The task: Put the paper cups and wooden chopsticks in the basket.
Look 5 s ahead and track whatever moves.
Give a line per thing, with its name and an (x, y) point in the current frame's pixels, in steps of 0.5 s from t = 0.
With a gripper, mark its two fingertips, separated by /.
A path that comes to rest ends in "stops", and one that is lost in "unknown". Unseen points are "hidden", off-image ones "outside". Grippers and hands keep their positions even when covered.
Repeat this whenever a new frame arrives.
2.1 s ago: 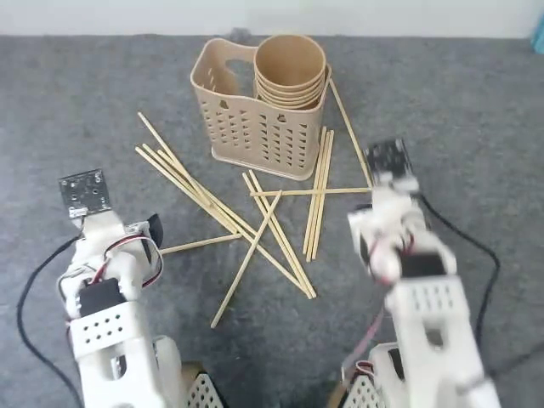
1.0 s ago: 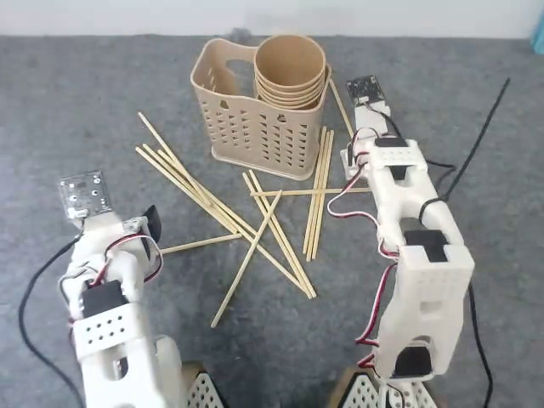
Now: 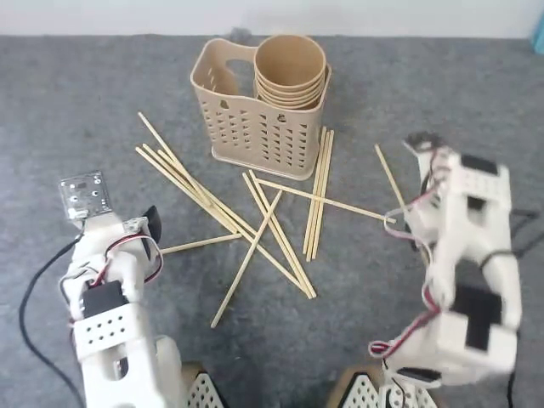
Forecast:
wooden chopstick: (402, 205) (408, 229) (408, 229) (411, 227) (397, 193) (382, 159) (358, 123) (295, 81) (238, 49) (227, 71) (226, 72)
right gripper: (414, 247)/(423, 243) (411, 252)/(427, 247) (394, 218)/(419, 210) (401, 212)/(411, 209) (383, 174)/(393, 170) (365, 135)/(375, 131) (338, 95)/(348, 91) (279, 52)/(289, 48) (226, 10)/(236, 8) (232, 1)/(257, 1) (265, 24)/(292, 22)

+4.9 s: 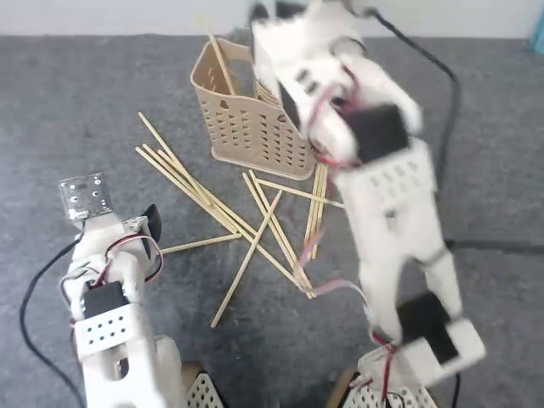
wooden chopstick: (326, 201) (326, 201) (326, 201) (325, 200) (323, 199) (306, 231) (299, 193) (344, 138) (302, 129) (222, 38) (225, 50)
wooden chopstick: (247, 258) (247, 258) (247, 258) (247, 258) (247, 258) (241, 254) (256, 261) (263, 264) stops
right gripper: (257, 3)/(284, 3) (300, 108)/(324, 100) (344, 212)/(365, 198) (346, 223)/(362, 207) (348, 218)/(356, 211) (330, 248)/(337, 243) (315, 224)/(324, 219) (316, 174)/(330, 174) (278, 156)/(294, 156) (213, 48)/(227, 45) (213, 24)/(234, 20)

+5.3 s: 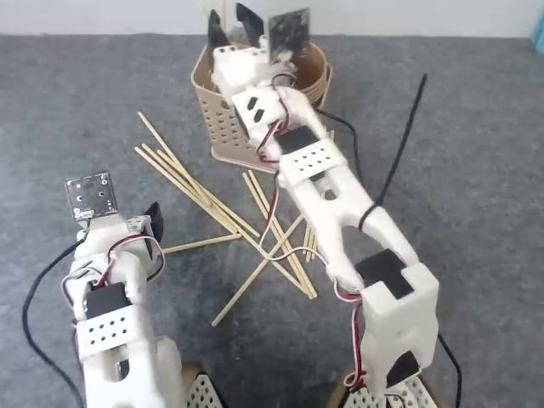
wooden chopstick: (227, 58) (235, 65) stops
wooden chopstick: (173, 249) (173, 249) (173, 249) (173, 249) (173, 249) (173, 249) (165, 251) (152, 246) (132, 203) (126, 116) (143, 43)
wooden chopstick: (186, 190) (186, 190) (186, 190) (186, 190) (186, 190) (186, 190) (184, 185) (179, 185) (167, 203) stops
wooden chopstick: (193, 188) (193, 188) (193, 188) (193, 188) (193, 188) (193, 188) (191, 183) (185, 183) (173, 200) stops
left gripper: (128, 212)/(156, 201) (127, 211)/(156, 201) (121, 212)/(150, 201) (128, 224)/(159, 221) (138, 235)/(170, 240) (150, 245)/(182, 259) (156, 247)/(175, 258) (154, 239)/(160, 243) (135, 188)/(142, 191) (124, 105)/(132, 104) (135, 31)/(145, 29)
right gripper: (213, 10)/(239, 4) (269, 15)/(294, 22) (313, 119)/(342, 121) (321, 199)/(347, 197) (326, 247)/(350, 243) stops

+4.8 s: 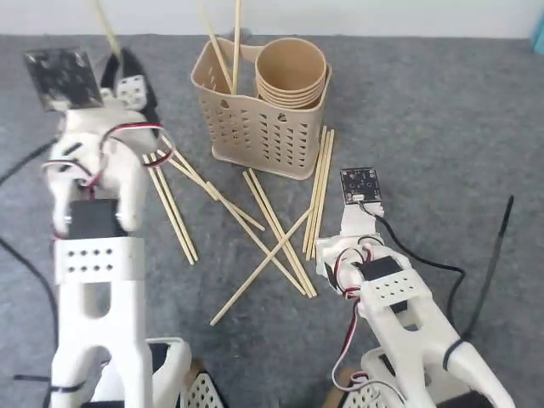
wooden chopstick: (118, 55) (180, 24) (204, 56) (210, 84) (212, 104) (213, 88) stops
wooden chopstick: (166, 204) (166, 204) (166, 204) (166, 204) (166, 204) (166, 204) (166, 204) (167, 204) (169, 203) (168, 204) (155, 215)
wooden chopstick: (173, 201) (173, 201) (173, 201) (173, 201) (173, 201) (173, 201) (173, 201) (173, 201) (173, 201) (173, 201) (160, 212)
left gripper: (114, 51)/(123, 48) (167, 0)/(177, 0) (180, 3)/(195, 3) (147, 70)/(192, 59) (106, 143)/(140, 124) (122, 157)/(156, 136) (122, 194)/(154, 180) (124, 199)/(153, 180) (126, 200)/(155, 178) (133, 197)/(164, 178) (135, 199)/(155, 190)

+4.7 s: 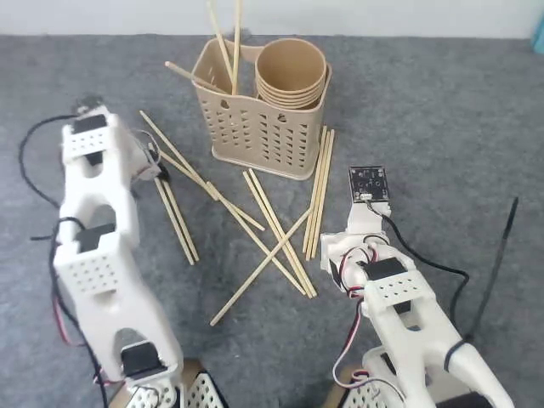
wooden chopstick: (167, 205) (147, 221) (147, 221) (148, 220) (149, 218) (141, 214) (150, 167) (171, 93) (191, 19) (218, 47) (227, 61)
wooden chopstick: (173, 201) (151, 219) (151, 219) (152, 219) (154, 218) (149, 218) stops
left gripper: (137, 197)/(168, 179) (134, 201)/(146, 197) (125, 187)/(138, 183) (126, 193)/(149, 185) (135, 196)/(152, 192) (126, 188)/(136, 186) (129, 144)/(139, 142) (144, 79)/(154, 78) (159, 13)/(170, 13) (177, 3)/(191, 2) (155, 19)/(187, 13)

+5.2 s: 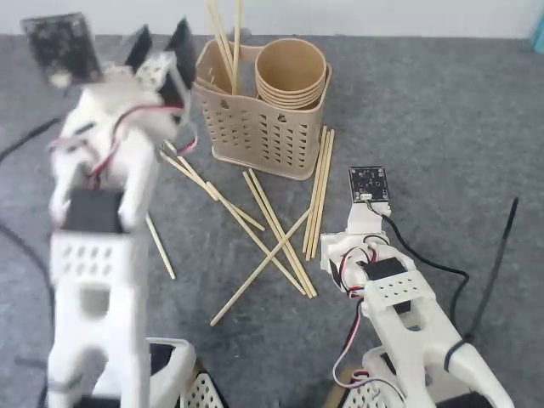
wooden chopstick: (323, 194) (323, 194) (323, 194) (323, 194) (323, 194) (330, 195) (338, 197) (347, 192) (382, 166) (373, 124) (297, 58)
left gripper: (146, 25)/(185, 18) (130, 111)/(164, 100) (114, 197)/(142, 182) (108, 216)/(134, 200) (104, 219)/(130, 205) stops
right gripper: (333, 242)/(357, 239) (337, 236)/(360, 235) (341, 231)/(363, 232) (327, 210)/(349, 211) (319, 201)/(340, 203) (325, 197)/(342, 198) (334, 193)/(345, 195) (343, 188)/(352, 190) (377, 165)/(386, 167) (368, 120)/(378, 122) (295, 45)/(305, 46)

